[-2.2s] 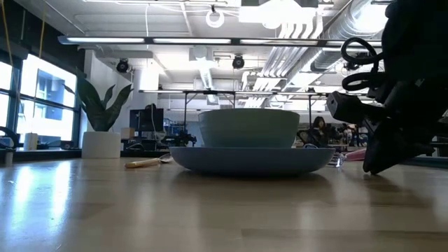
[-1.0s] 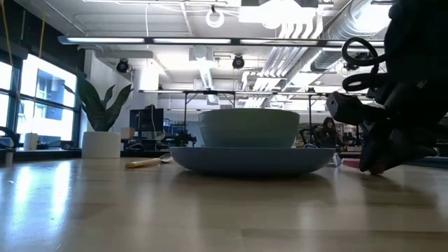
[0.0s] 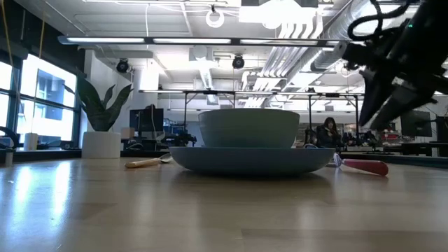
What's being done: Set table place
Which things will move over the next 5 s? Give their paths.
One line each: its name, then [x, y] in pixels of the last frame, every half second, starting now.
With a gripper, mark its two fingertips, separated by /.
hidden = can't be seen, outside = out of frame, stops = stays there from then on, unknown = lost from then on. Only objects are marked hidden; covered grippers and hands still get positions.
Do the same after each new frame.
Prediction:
red-handled fork: [360, 165] [360, 165] [360, 165] [360, 165] [360, 165] [359, 165] [362, 165] [363, 165] [370, 166] [382, 168] [382, 168]
robot's right gripper: [360, 125]/[369, 128] [333, 125]/[333, 125] [323, 140]/[323, 140] [334, 149]/[334, 149] [331, 153]/[331, 153] [336, 153]/[336, 153] [345, 153]/[345, 153] [338, 149]/[338, 149] [346, 164]/[346, 164] [351, 158]/[351, 158] [376, 157]/[376, 157]

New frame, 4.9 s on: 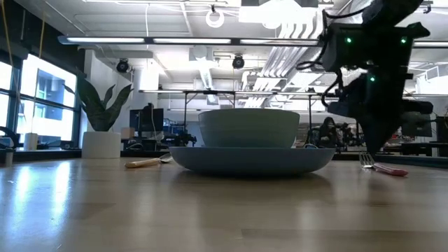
robot's left gripper: outside outside outside outside outside outside outside [160, 17]/[167, 13] [152, 91]/[163, 90] [151, 122]/[167, 119] [146, 143]/[167, 139]
robot's right gripper: [371, 152]/[371, 152] [371, 166]/[371, 166] [358, 167]/[358, 167] [366, 169]/[366, 169] [366, 157]/[366, 157] [362, 162]/[362, 162] [351, 160]/[351, 160] [330, 122]/[330, 122] [335, 76]/[335, 76] [338, 70]/[338, 70] [340, 70]/[340, 70]

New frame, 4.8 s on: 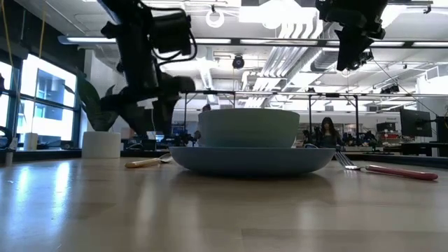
wooden-handled spoon: [150, 162] [149, 162] [148, 162] [142, 148] [129, 69] [168, 22] [187, 57] [192, 92] [192, 103] [213, 84] [225, 76]
robot's left gripper: [151, 136]/[171, 131] [148, 153]/[169, 148] [149, 162]/[159, 161] [148, 145]/[151, 145] [138, 74]/[140, 73] [164, 23]/[165, 21] [185, 56]/[186, 55] [188, 87]/[189, 86] [188, 97]/[189, 96] [214, 73]/[215, 72] [223, 81]/[224, 80]
robot's right gripper: [340, 70]/[340, 70] [341, 65]/[341, 65] [341, 58]/[341, 58] stops

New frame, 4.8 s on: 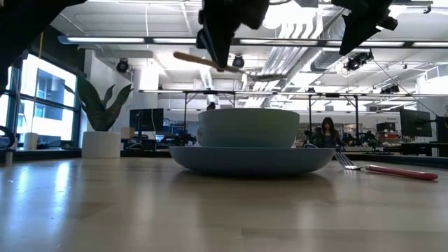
wooden-handled spoon: [230, 69] [219, 86] [209, 104] [209, 99] [210, 99] [210, 105] [211, 105] [212, 107] stops
robot's left gripper: [222, 66]/[223, 65] [224, 89]/[225, 88] [203, 97]/[204, 96] [191, 102]/[191, 101] [204, 90]/[205, 89] [203, 98]/[204, 97] [203, 98]/[204, 97] [203, 99]/[204, 98] [204, 100]/[205, 99] [203, 100]/[204, 99] [206, 102]/[206, 102]

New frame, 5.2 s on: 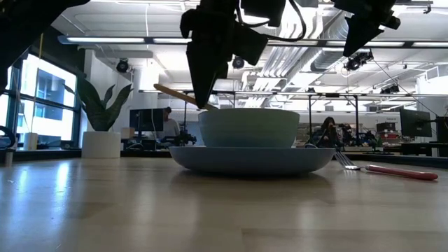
wooden-handled spoon: [213, 109] [205, 115] [203, 118] [211, 118] stops
robot's left gripper: [205, 101]/[205, 101] [205, 107]/[205, 106] [201, 112]/[201, 111] [205, 107]/[205, 106] [227, 82]/[230, 78] [205, 3]/[205, 3] [119, 17]/[119, 17] [118, 66]/[118, 66] [112, 58]/[112, 58] [103, 75]/[103, 75] [108, 81]/[108, 81]
robot's right gripper: [346, 56]/[346, 56] [346, 56]/[346, 56] [346, 56]/[346, 56] [346, 56]/[346, 56] [346, 56]/[346, 56] [355, 46]/[355, 46] [371, 12]/[371, 12] [366, 19]/[366, 19] [358, 54]/[358, 54] [353, 73]/[353, 73] [352, 70]/[352, 70]

